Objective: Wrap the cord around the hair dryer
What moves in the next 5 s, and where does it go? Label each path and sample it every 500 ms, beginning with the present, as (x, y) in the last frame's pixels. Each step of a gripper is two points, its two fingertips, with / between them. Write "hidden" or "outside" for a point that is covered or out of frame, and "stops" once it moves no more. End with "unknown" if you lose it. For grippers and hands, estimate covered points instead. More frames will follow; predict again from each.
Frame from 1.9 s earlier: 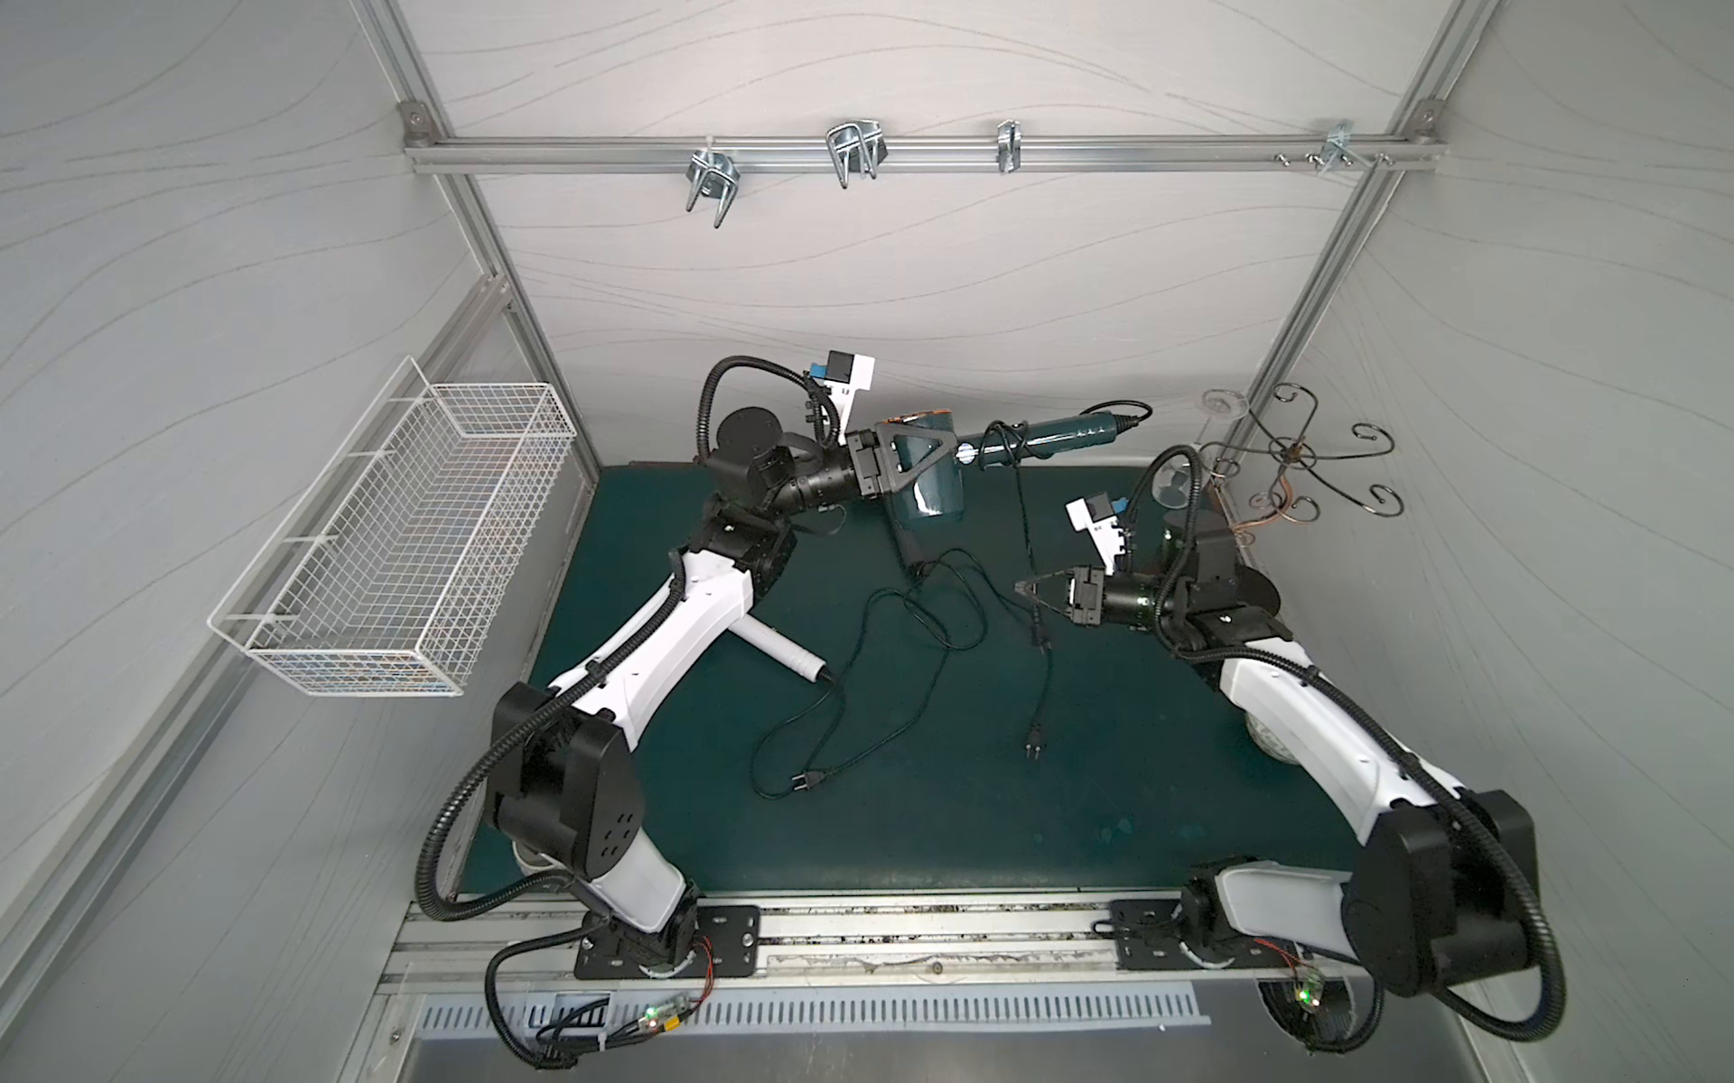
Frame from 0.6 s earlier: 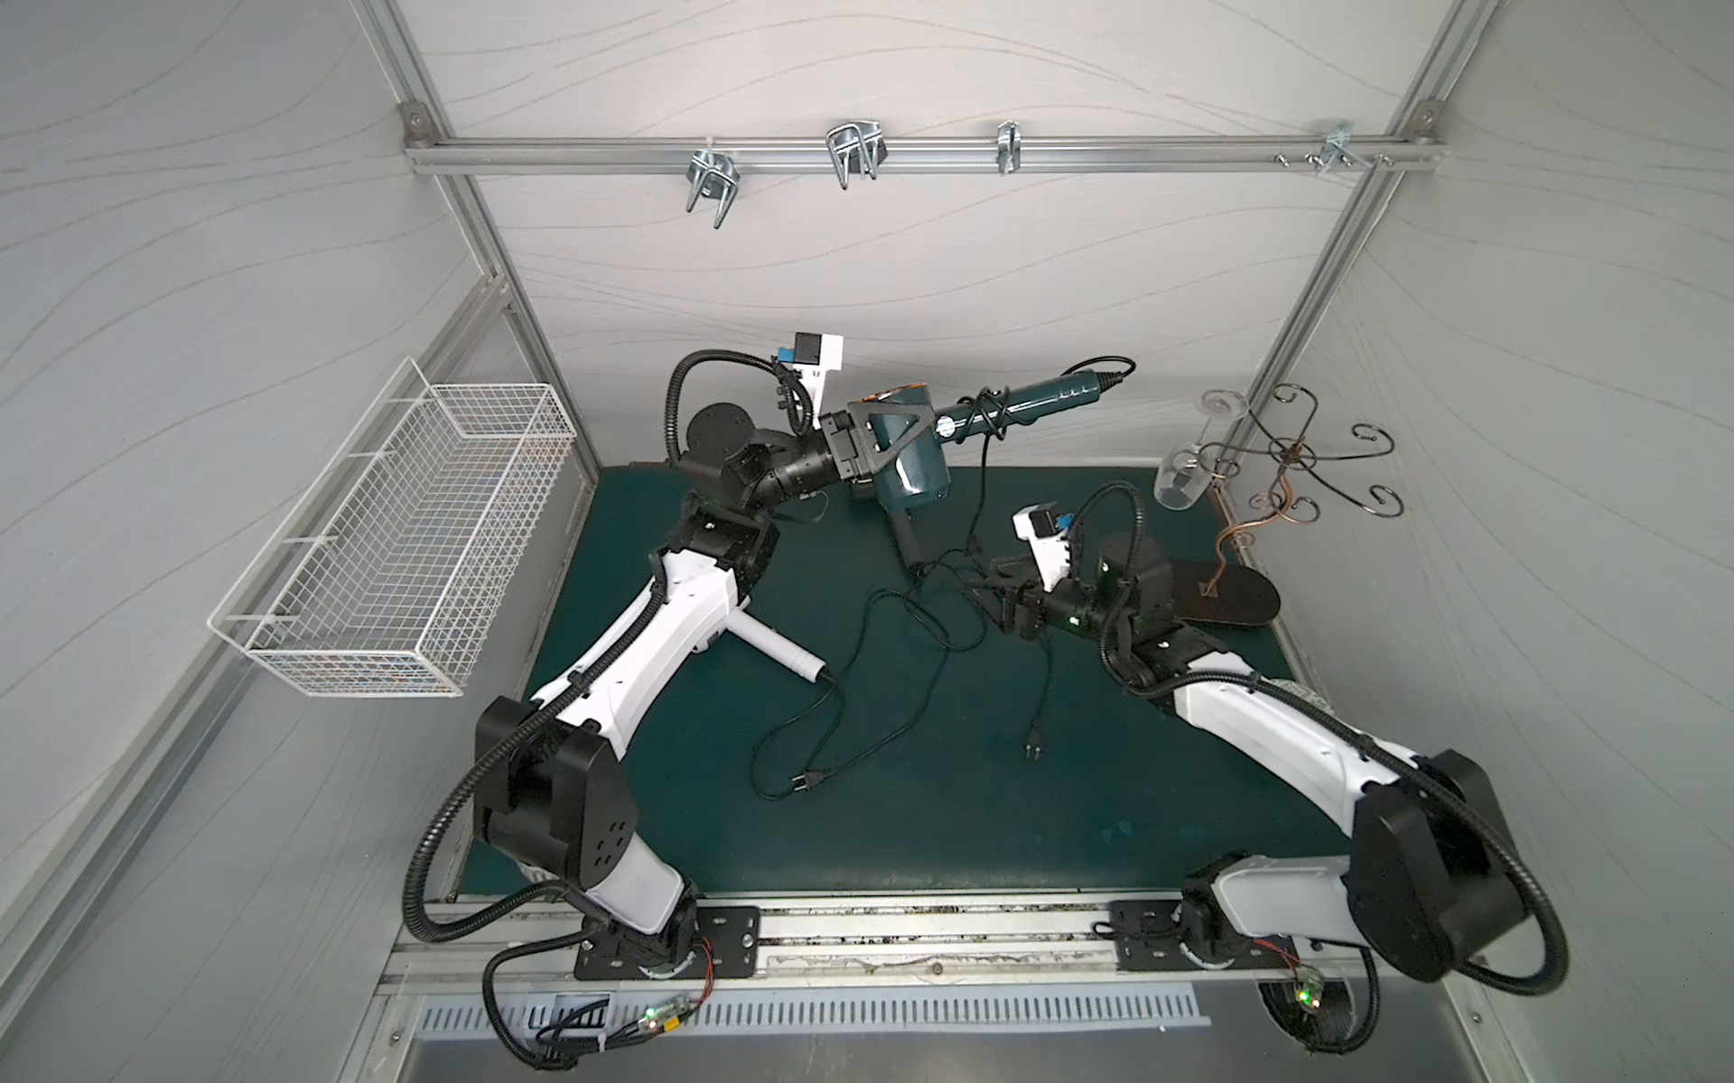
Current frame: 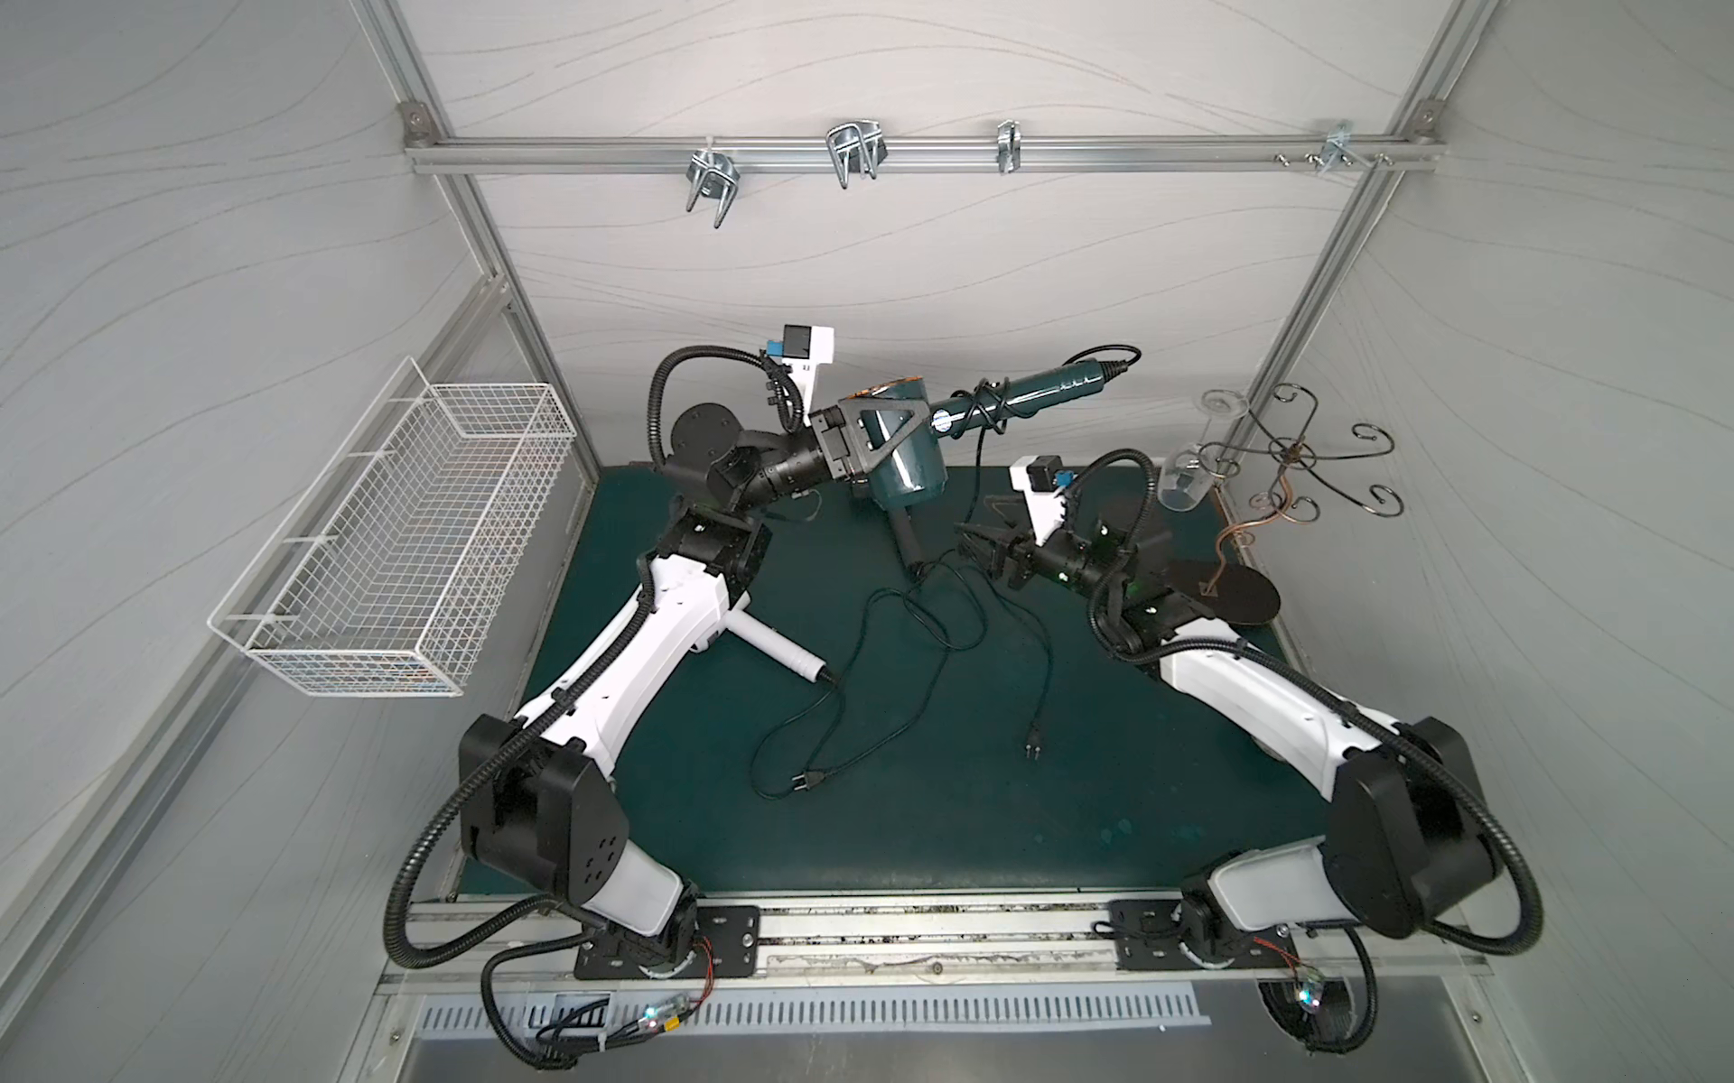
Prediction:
dark green hair dryer: (965, 428) (967, 430) (944, 446) (938, 507) (963, 603) (954, 649) (945, 675) (945, 680) (950, 680) (952, 664) (953, 642)
left gripper: (927, 409)/(916, 425) (932, 416)/(921, 433) (922, 427)/(911, 443) (924, 486)/(910, 500) (947, 576)/(931, 584) (939, 613)/(921, 623) (928, 632)/(907, 646) (923, 632)/(900, 650) (926, 625)/(902, 646) (929, 613)/(904, 632) (931, 599)/(907, 616)
right gripper: (956, 528)/(962, 558) (949, 558)/(957, 578) (953, 591)/(961, 605) (974, 585)/(982, 596) (1003, 565)/(1011, 575) (989, 597)/(999, 606) (979, 616)/(990, 624) (982, 615)/(994, 624) (990, 610)/(1003, 621) (995, 617)/(1008, 631) (999, 628)/(1012, 646)

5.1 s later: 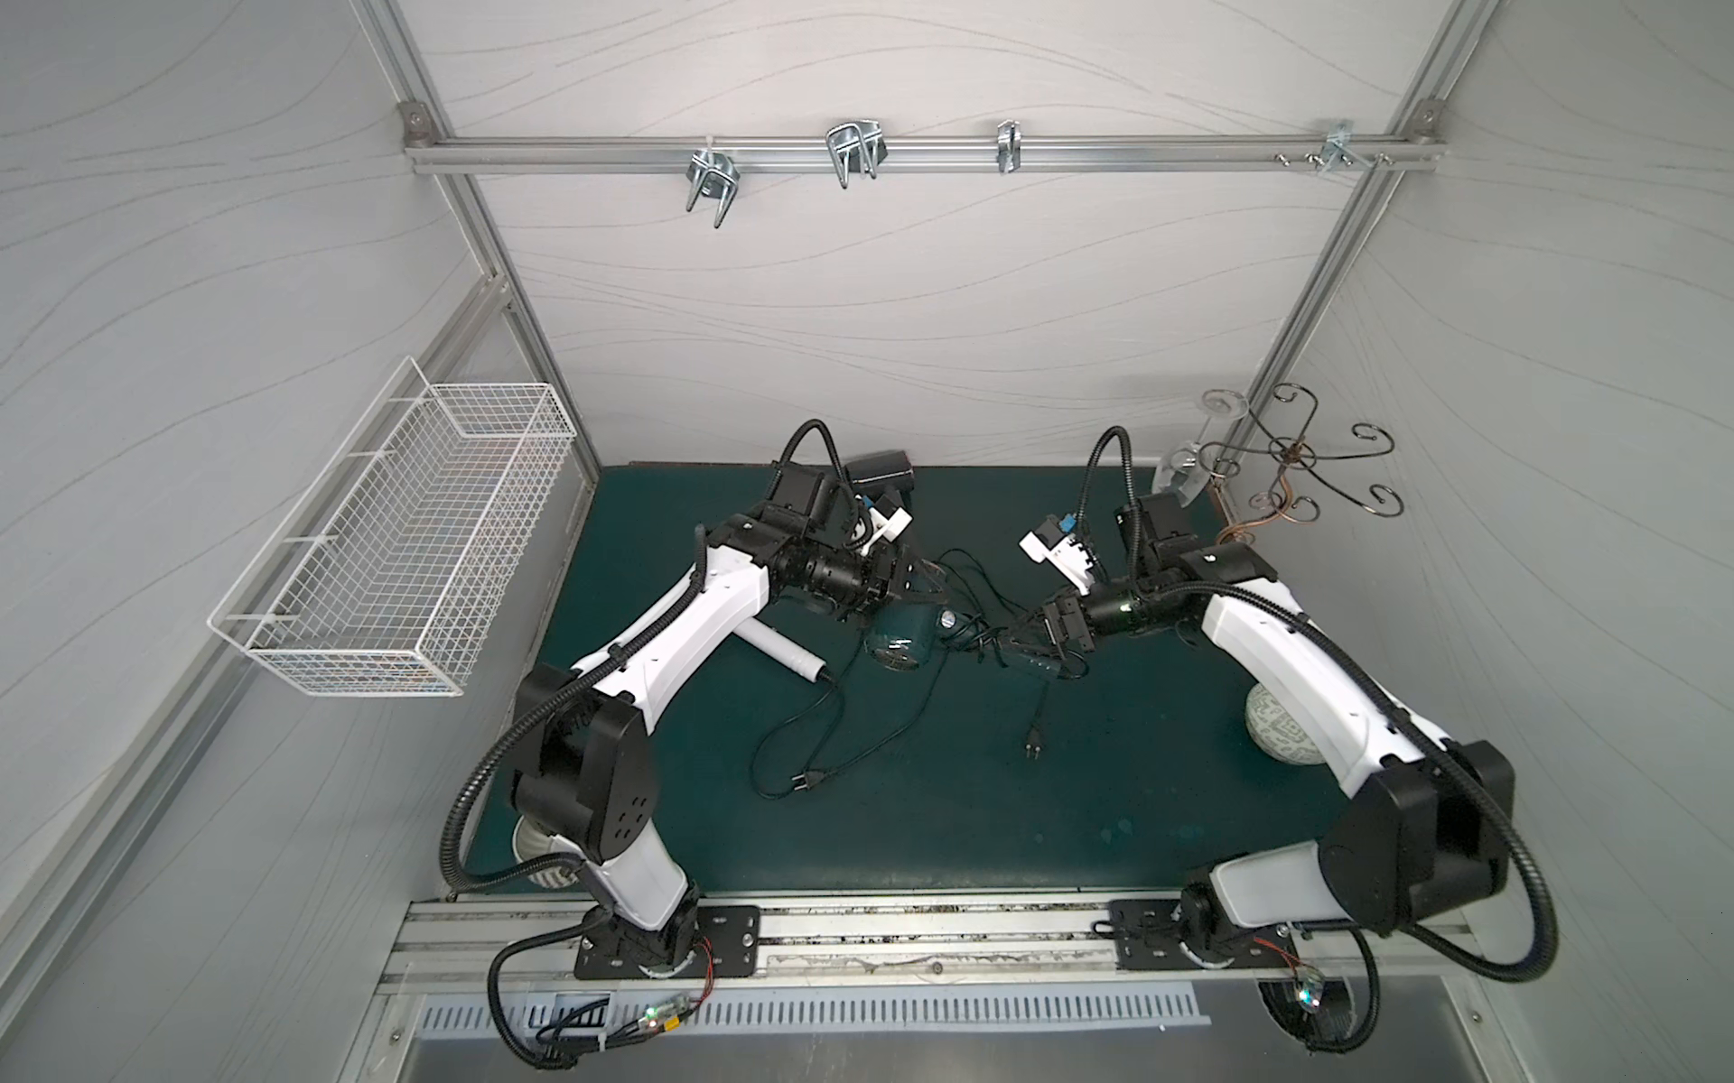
dark green hair dryer: (954, 636) (957, 639) (960, 642) (967, 640) (986, 623) (1095, 596) (1102, 632) (1109, 663) stops
left gripper: (932, 596)/(908, 612) (932, 597)/(908, 613) (932, 598)/(908, 614) (933, 592)/(909, 609) (937, 569)/(916, 590) (946, 539)/(927, 563) (943, 545)/(924, 566) (939, 550)/(921, 569) (936, 552)/(919, 571) (928, 554)/(912, 573) (843, 563)/(835, 596)
right gripper: (1000, 631)/(1013, 650) (987, 639)/(1003, 654) (974, 647)/(993, 658) (969, 651)/(990, 658) (984, 644)/(1002, 647) (1089, 612)/(1103, 623) (1103, 640)/(1116, 654) (1115, 665)/(1129, 681) (1121, 673)/(1136, 689) (1133, 663)/(1151, 684) (1059, 647)/(1070, 674)

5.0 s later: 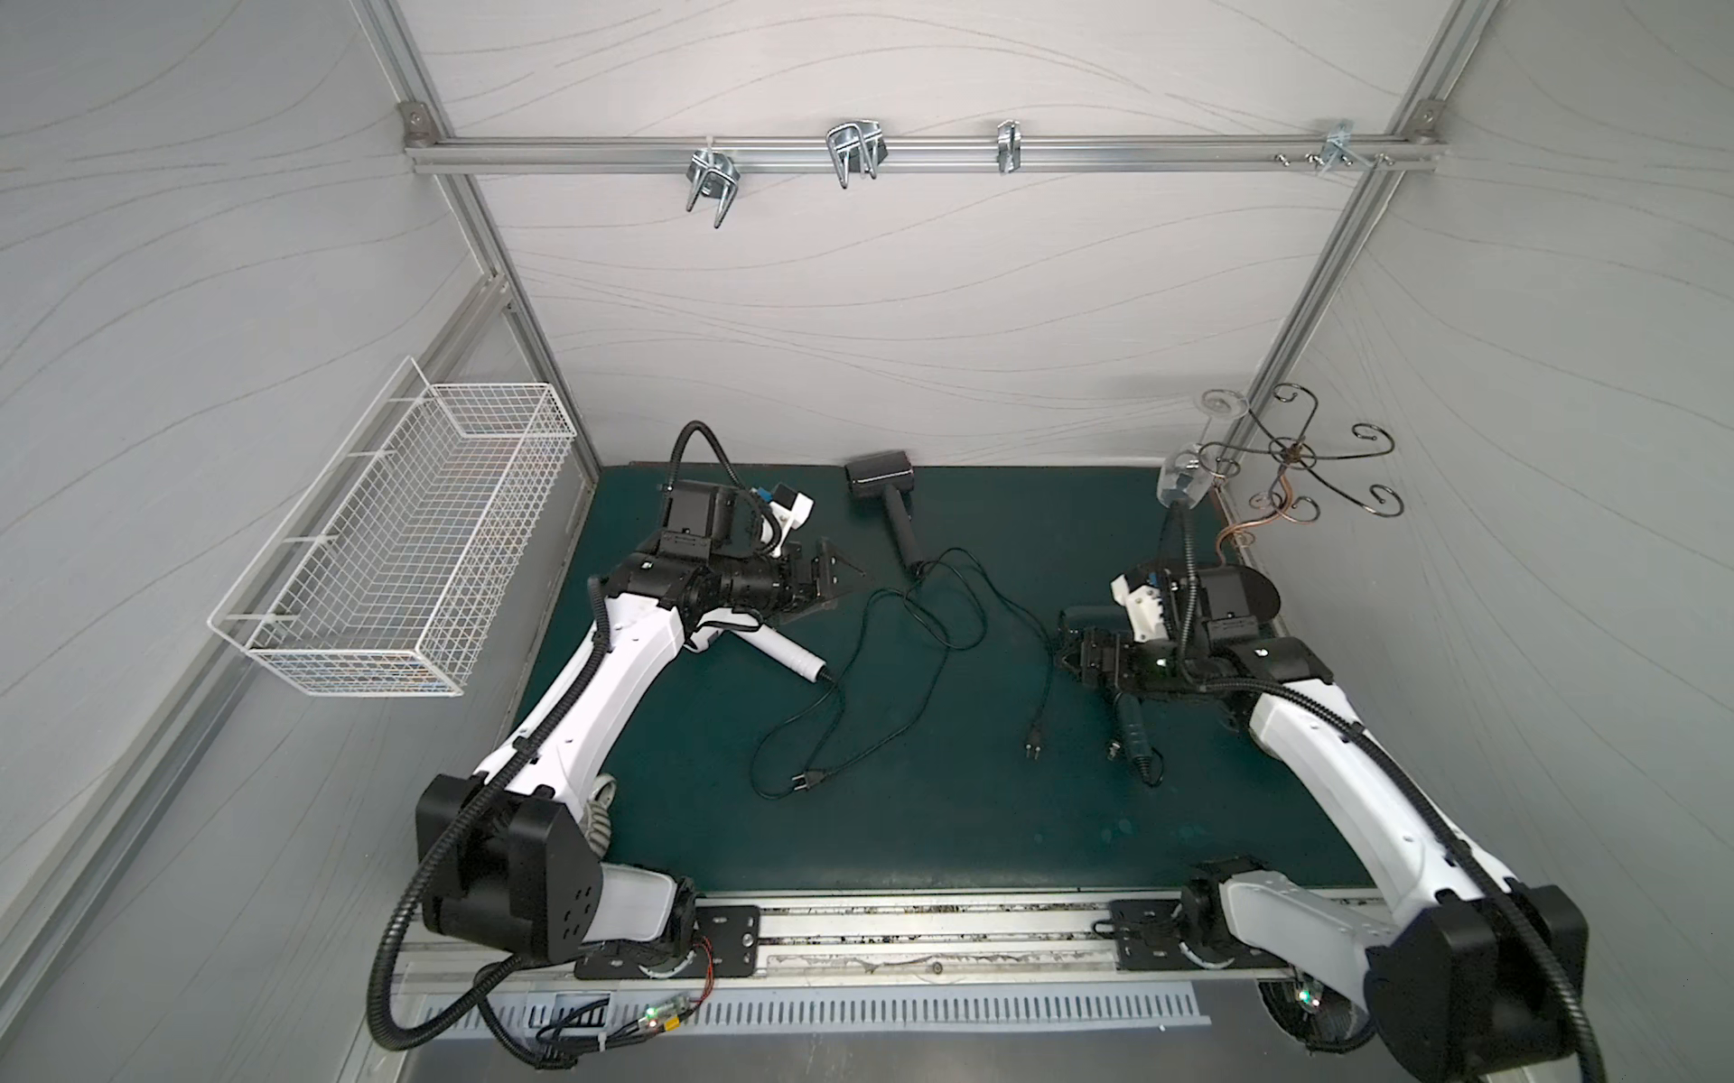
dark grey hair dryer: (886, 504) (886, 504) (886, 504) (886, 504) (886, 505) (881, 508) (900, 531) (937, 569) stops
left gripper: (843, 563)/(835, 596) (836, 592)/(818, 624) (840, 623)/(817, 651) (838, 634)/(814, 661) (836, 636)/(811, 663) (835, 636)/(810, 663) (836, 636)/(811, 663) (837, 636)/(813, 663) (840, 634)/(816, 661) (840, 631)/(816, 658) (840, 615)/(818, 642)
right gripper: (1059, 647)/(1070, 674) (971, 613)/(988, 635) (907, 560)/(930, 580) (891, 551)/(918, 554) (895, 557)/(918, 550) (902, 562)/(920, 554) (929, 589)/(947, 579) (970, 631)/(989, 620) (951, 604)/(975, 596) stops

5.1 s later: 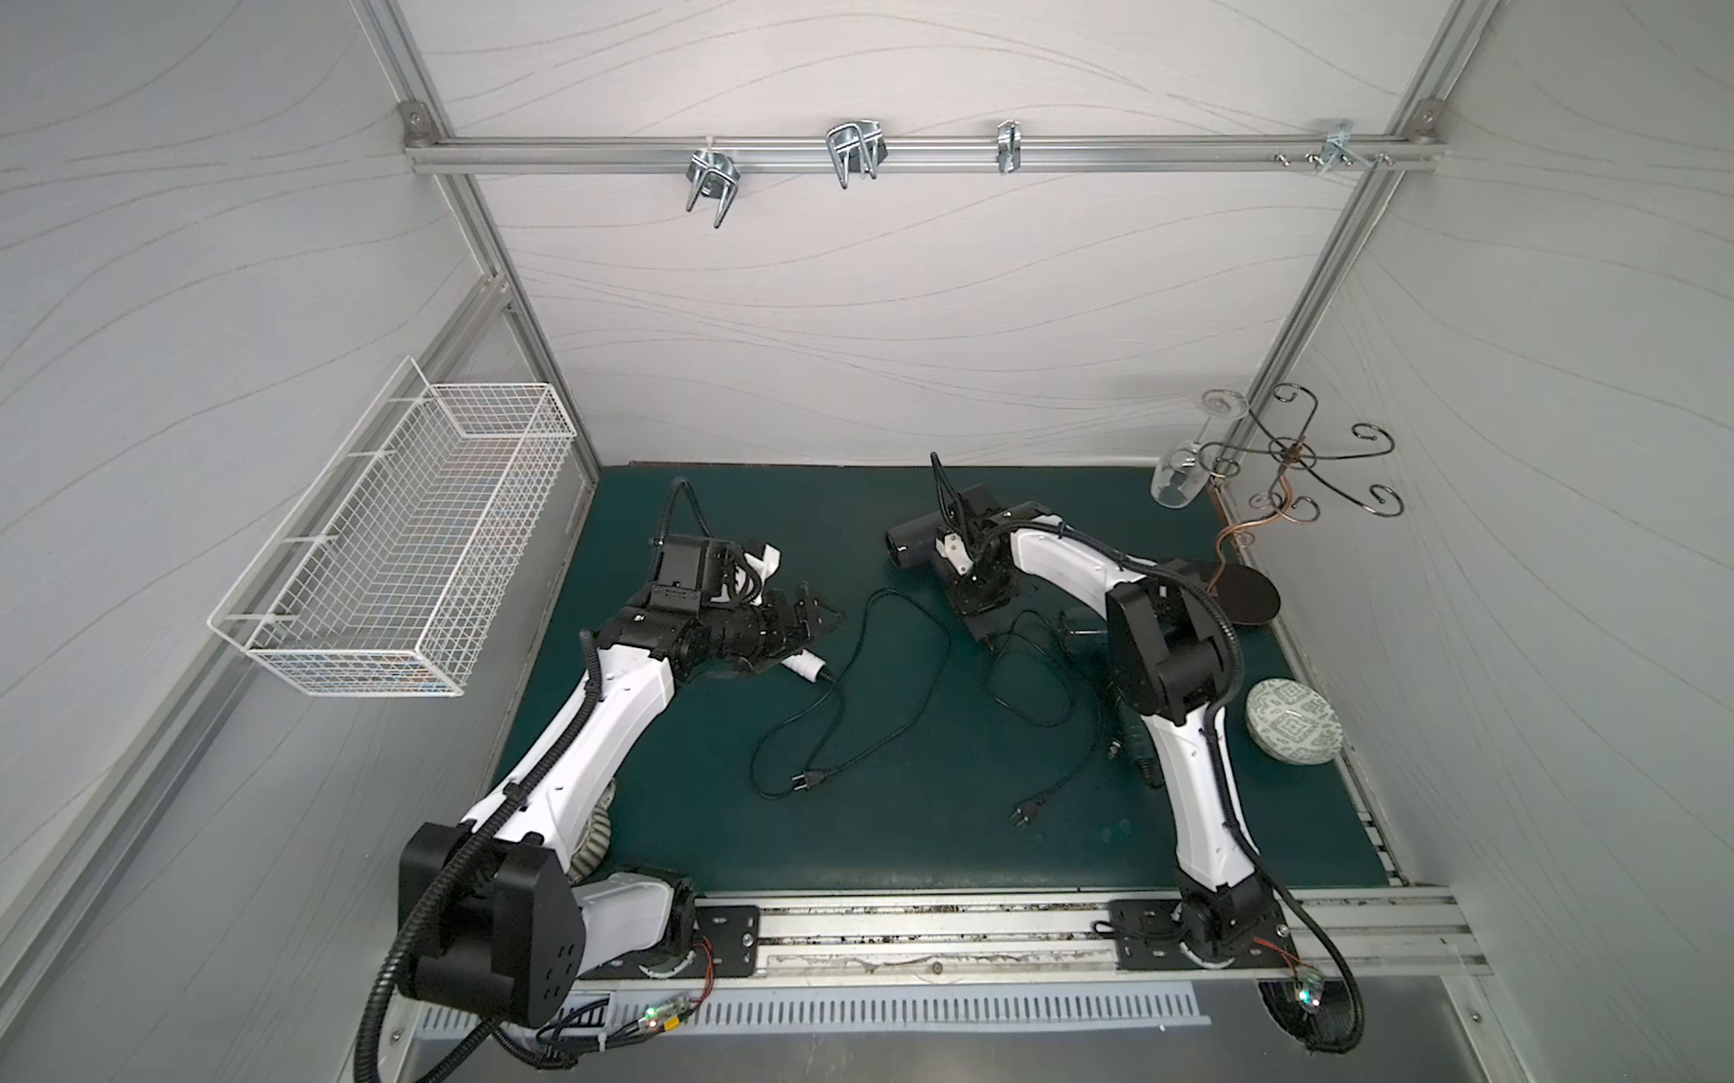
dark grey hair dryer: (937, 569) (937, 569) (921, 547) (910, 547) (913, 596) (913, 623) (905, 634) (898, 640) (883, 631) (866, 617) (849, 604)
left gripper: (840, 612)/(818, 639) (840, 596)/(818, 625) (840, 588)/(818, 615) (837, 582)/(816, 609) (824, 563)/(810, 593) (864, 594)/(849, 605) (887, 617)/(870, 621) (889, 627)/(870, 632) (878, 616)/(860, 623) (864, 601)/(849, 609) (851, 585)/(837, 596)
right gripper: (956, 606)/(978, 598) (959, 606)/(978, 598) (946, 598)/(962, 588) (943, 606)/(959, 593) (956, 639)/(967, 625) (956, 653)/(965, 637) (950, 654)/(959, 638) (940, 659)/(950, 634) (963, 642)/(976, 627) (996, 618)/(1010, 619) (1029, 595)/(1044, 611)

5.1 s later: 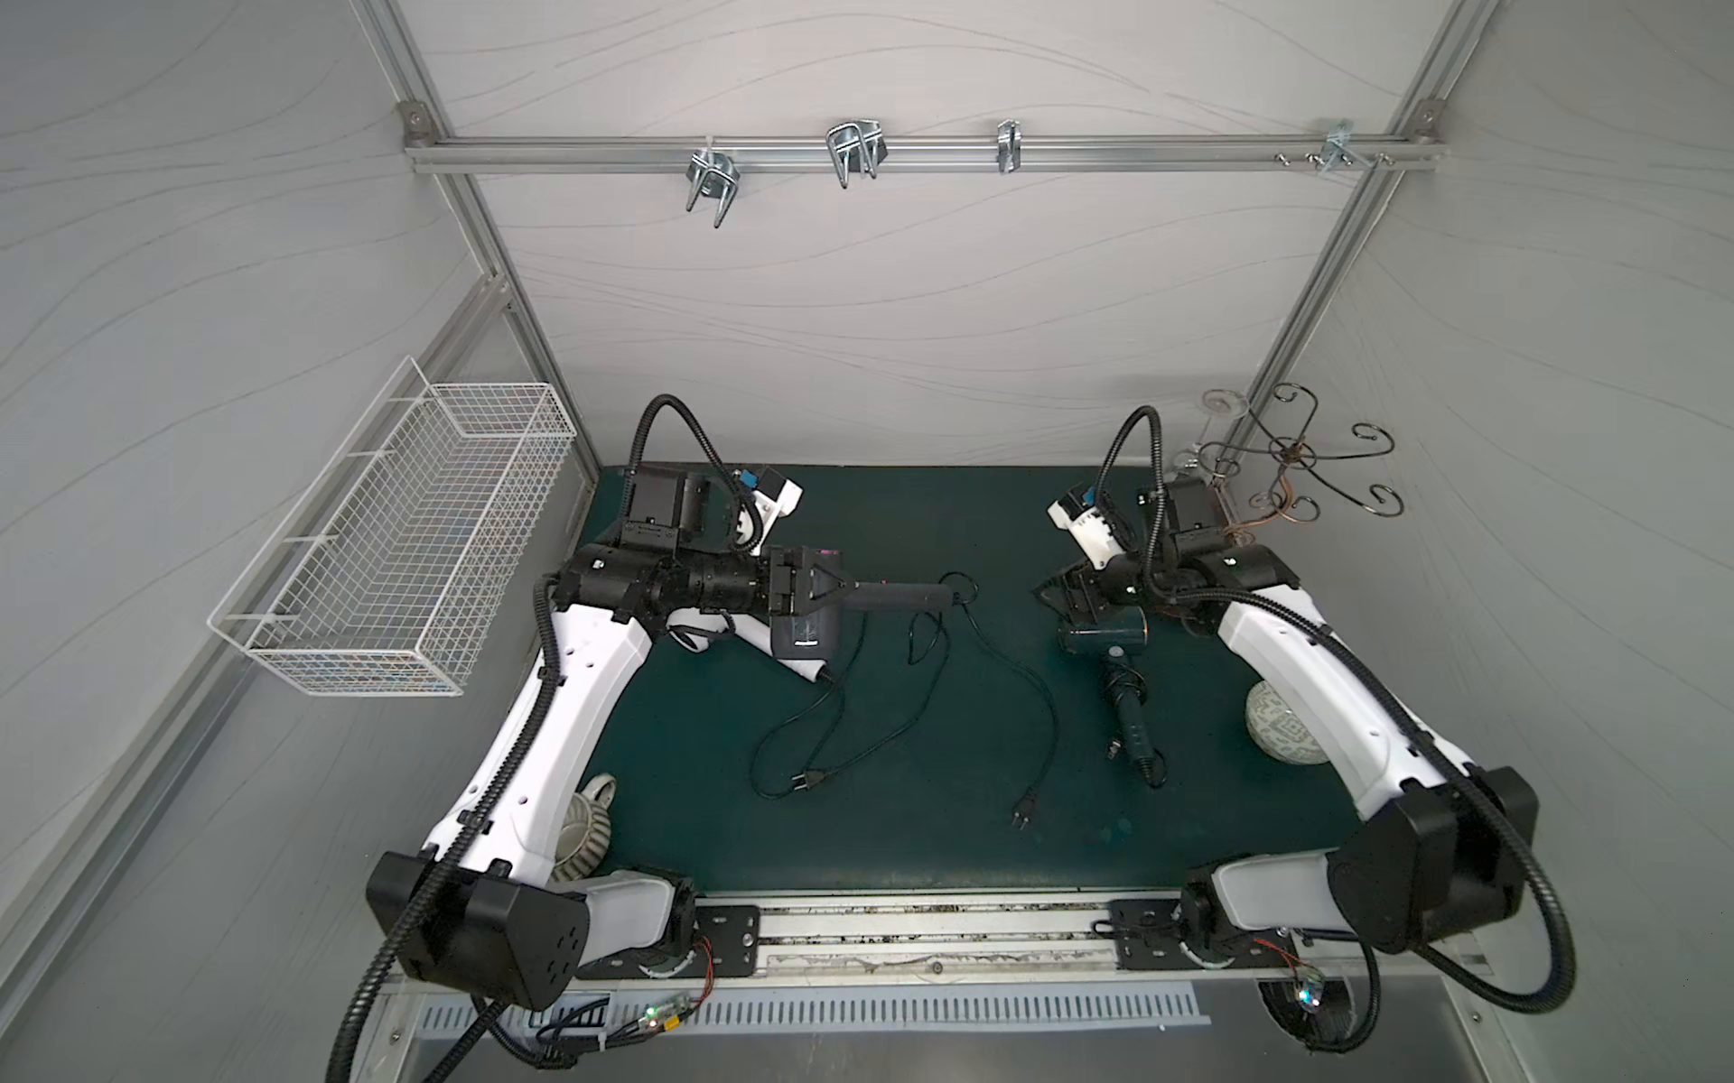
dark grey hair dryer: (845, 601) (842, 598) (839, 593) (834, 581) (828, 568) (827, 531) (829, 479) (855, 504) (888, 548) (922, 594) (966, 591)
left gripper: (848, 582)/(835, 593) (844, 578)/(830, 590) (838, 572)/(825, 585) (831, 560)/(819, 574) (824, 549)/(813, 562) (821, 513)/(810, 527) (821, 460)/(810, 476) (848, 484)/(836, 498) (882, 527)/(869, 539) (917, 570)/(901, 581) (948, 566)/(931, 577)
right gripper: (1035, 590)/(1051, 609) (1020, 635)/(1038, 648) (1010, 670)/(1028, 678) (1019, 661)/(1034, 667) (1029, 653)/(1041, 657) (1023, 634)/(1033, 638) (1008, 609)/(1017, 614) (1002, 540)/(1010, 546) (997, 461)/(1005, 467) (994, 405)/(1002, 411) (1001, 407)/(1009, 413)

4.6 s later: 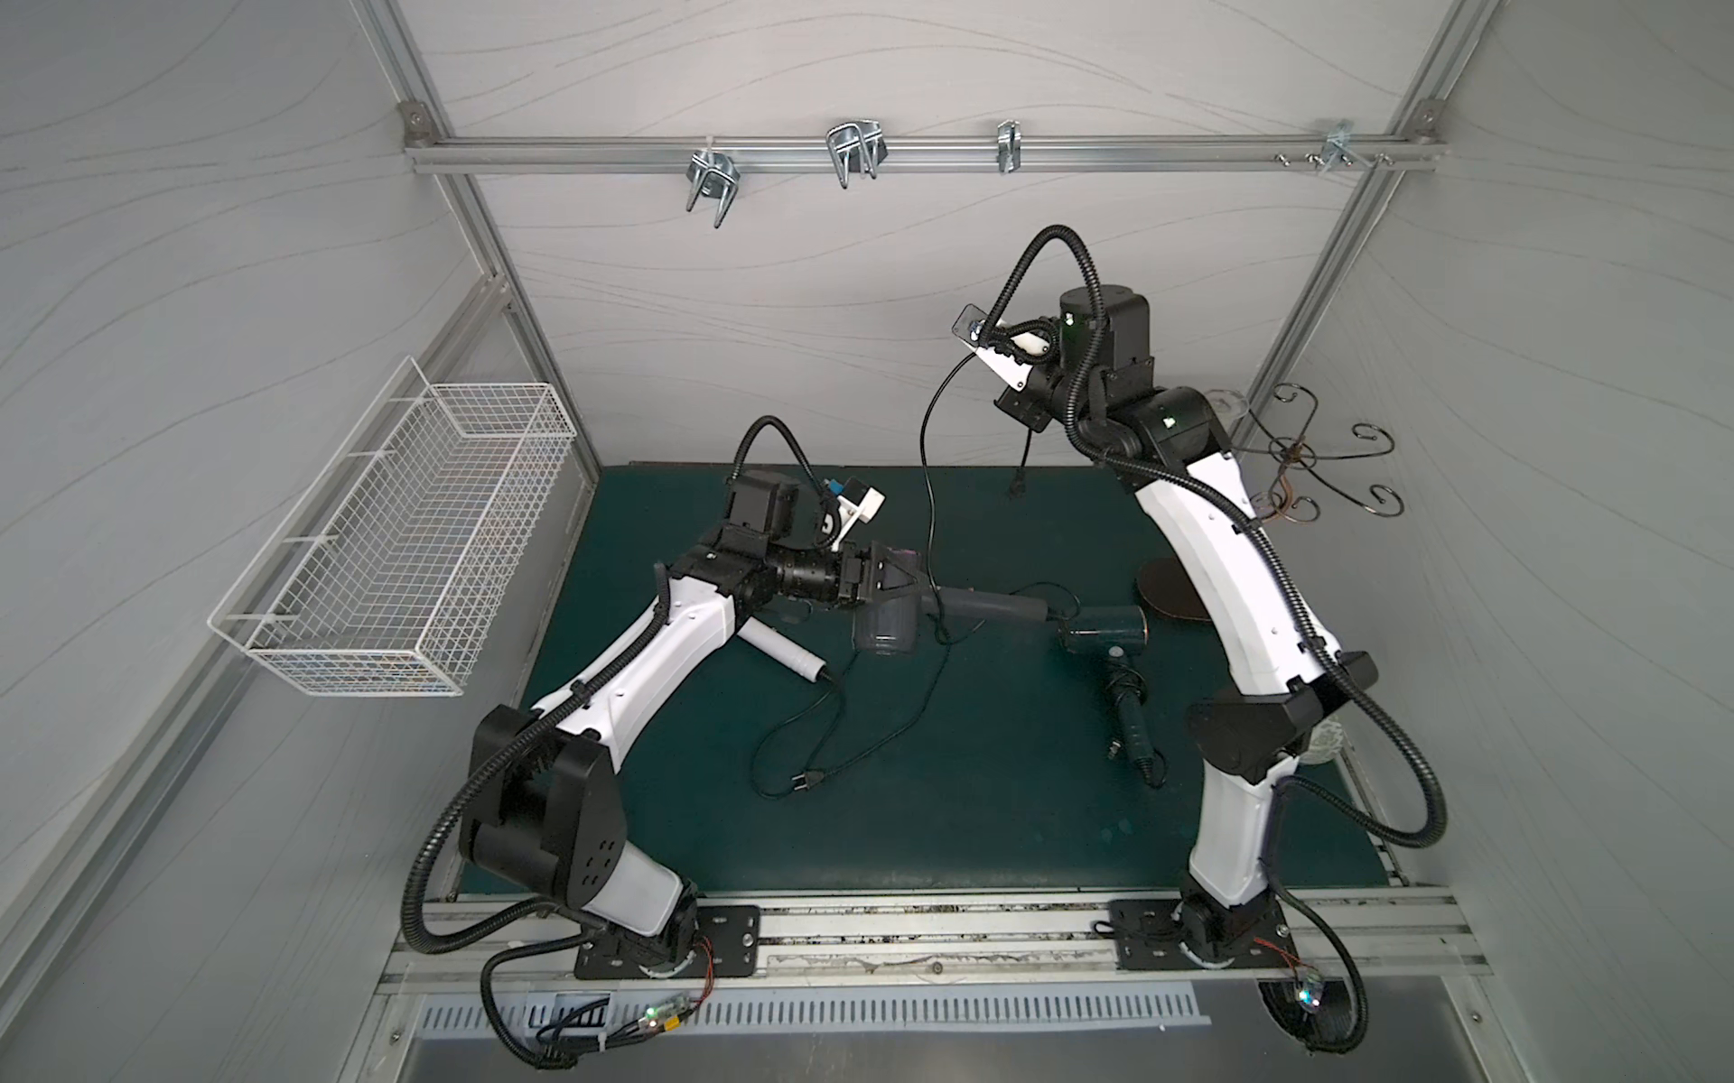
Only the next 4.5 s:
dark grey hair dryer: (929, 604) (975, 588) (967, 539) (910, 466) (866, 426) (844, 436) (821, 446) (804, 458) (802, 485) (845, 541)
left gripper: (924, 579)/(908, 590) (954, 563)/(937, 574) (937, 520)/(924, 531) (866, 454)/(858, 468) (819, 419)/(813, 435) (807, 429)/(799, 446) (795, 440)/(786, 456) (786, 452)/(775, 468) (787, 473)/(775, 489) (835, 523)/(821, 539)
right gripper: (994, 401)/(1002, 406) (1002, 409)/(1011, 414) (1002, 458)/(1011, 463) (984, 513)/(992, 519) (970, 538)/(979, 544) (965, 515)/(973, 522) (960, 493)/(968, 500) (966, 469)/(974, 478) (980, 440)/(988, 448) (978, 393)/(986, 401)

